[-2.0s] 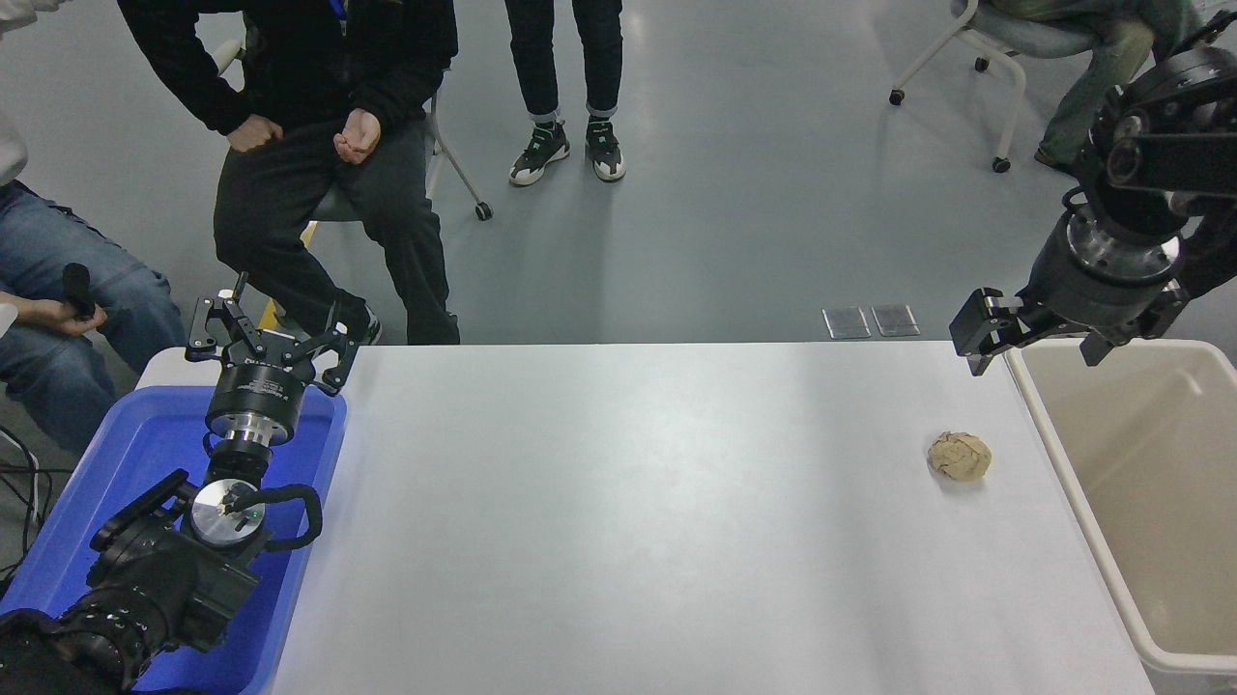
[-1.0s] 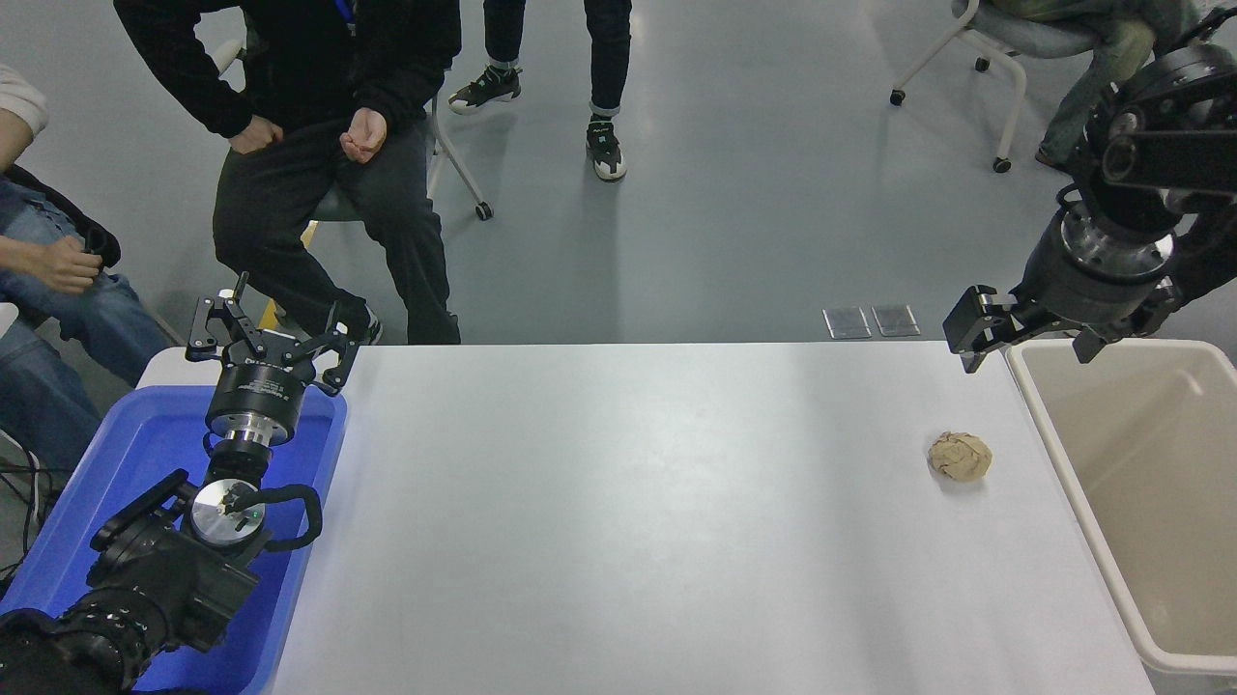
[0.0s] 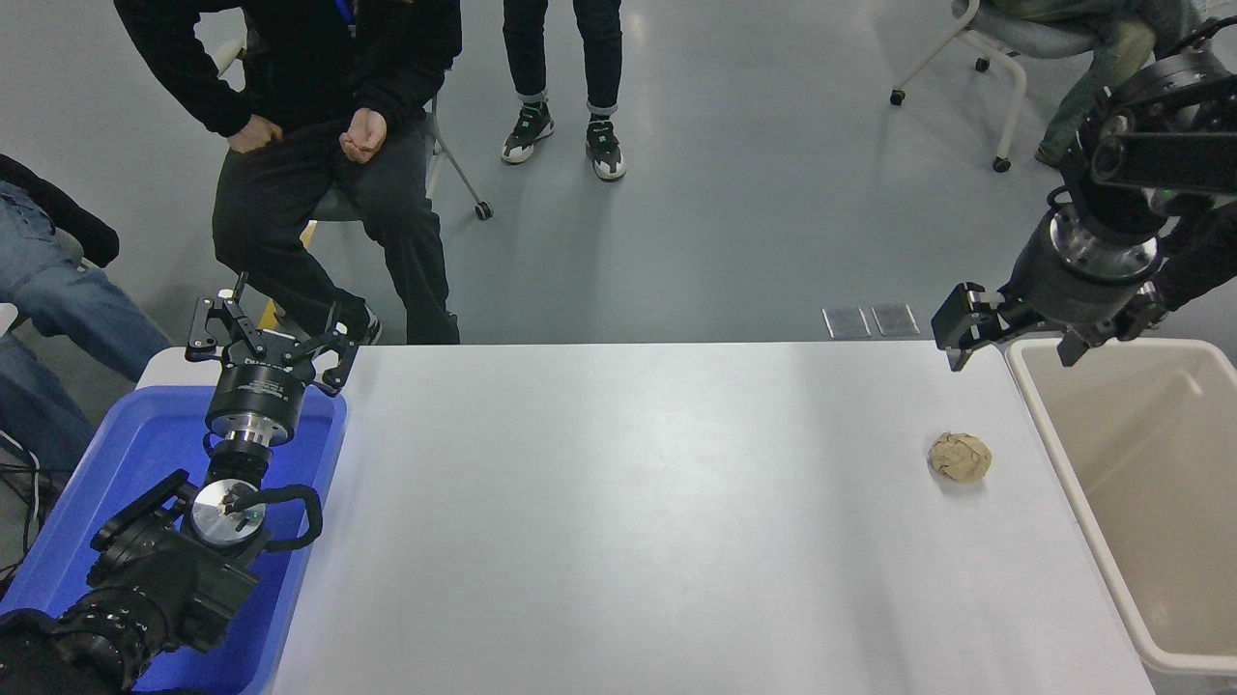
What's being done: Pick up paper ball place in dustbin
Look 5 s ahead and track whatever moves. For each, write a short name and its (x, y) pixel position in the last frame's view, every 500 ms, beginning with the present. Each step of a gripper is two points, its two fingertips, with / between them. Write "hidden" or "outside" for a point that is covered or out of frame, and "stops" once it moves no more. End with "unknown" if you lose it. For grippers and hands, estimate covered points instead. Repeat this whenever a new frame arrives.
crumpled brown paper ball: (959, 456) (959, 456) (959, 456) (959, 456) (959, 456) (959, 456) (959, 456) (959, 456) (957, 459) (958, 450) (974, 429)
robot's right gripper: (960, 363)/(1063, 360) (950, 372)/(1044, 375) (942, 381)/(1026, 398) (943, 413)/(1022, 434) (921, 428)/(995, 452) (941, 421)/(1016, 443) (945, 435)/(1010, 456) (949, 446)/(989, 461) (955, 462)/(955, 462) (954, 450)/(954, 450) (968, 447)/(968, 447)

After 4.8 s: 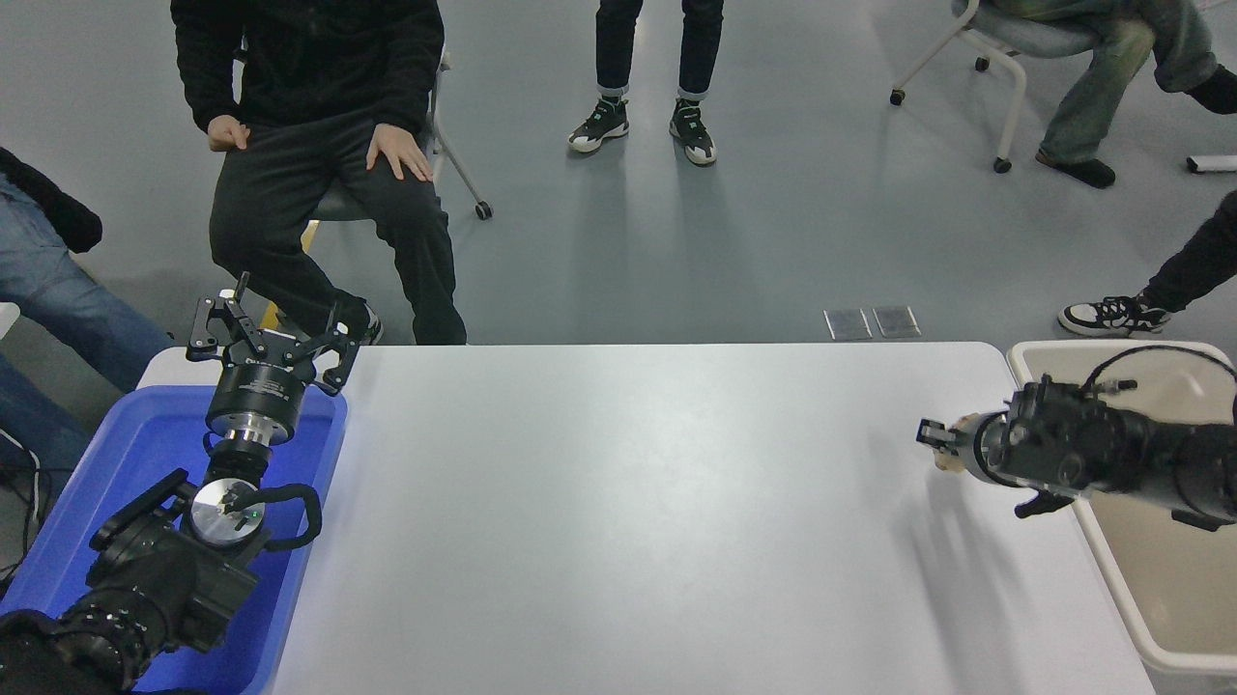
crumpled brown paper ball: (963, 442) (994, 407) (1026, 348) (1056, 252) (1075, 191) hidden hidden hidden hidden hidden (1119, 550)
robot's right gripper: (958, 447)/(958, 447) (994, 429)/(994, 429) (1033, 342)/(1033, 342) (1057, 227)/(1057, 227) (1159, 164)/(1159, 164) outside outside outside outside (1231, 488)/outside (1229, 464)/outside

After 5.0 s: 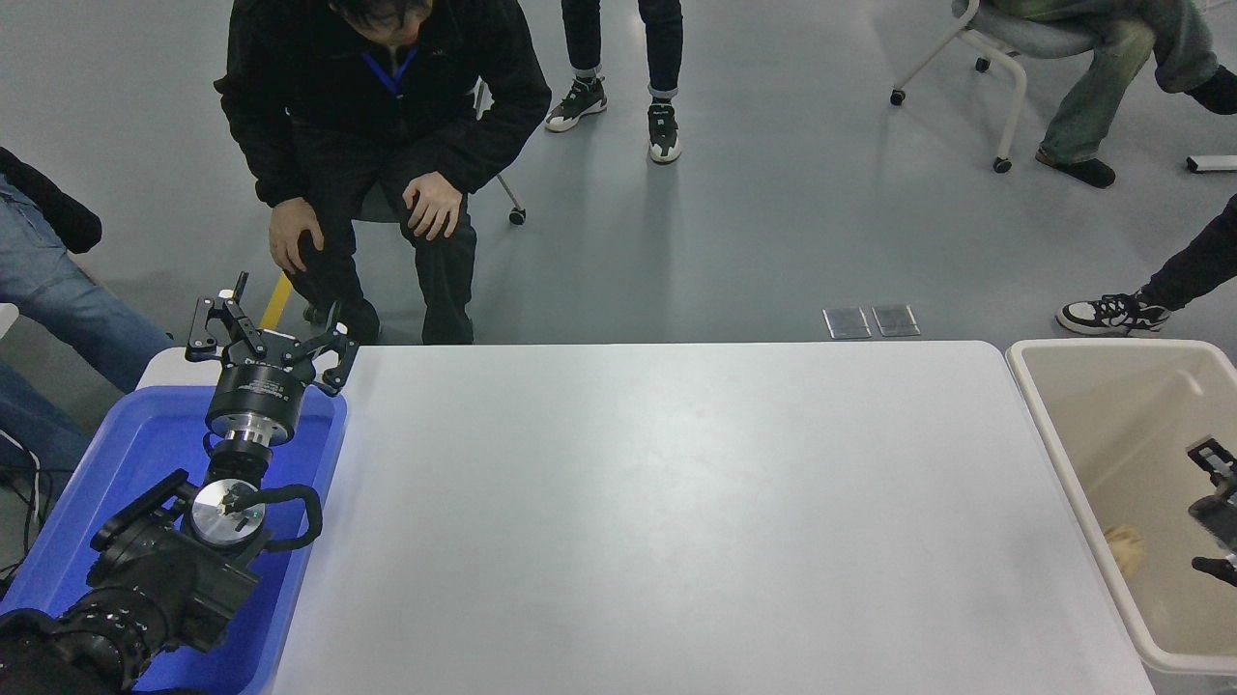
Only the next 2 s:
robot's right gripper: (1228, 464)/outside (1225, 414)/outside (1157, 309)/(1169, 386) (1024, 264)/(994, 337) (1002, 264)/(944, 321)

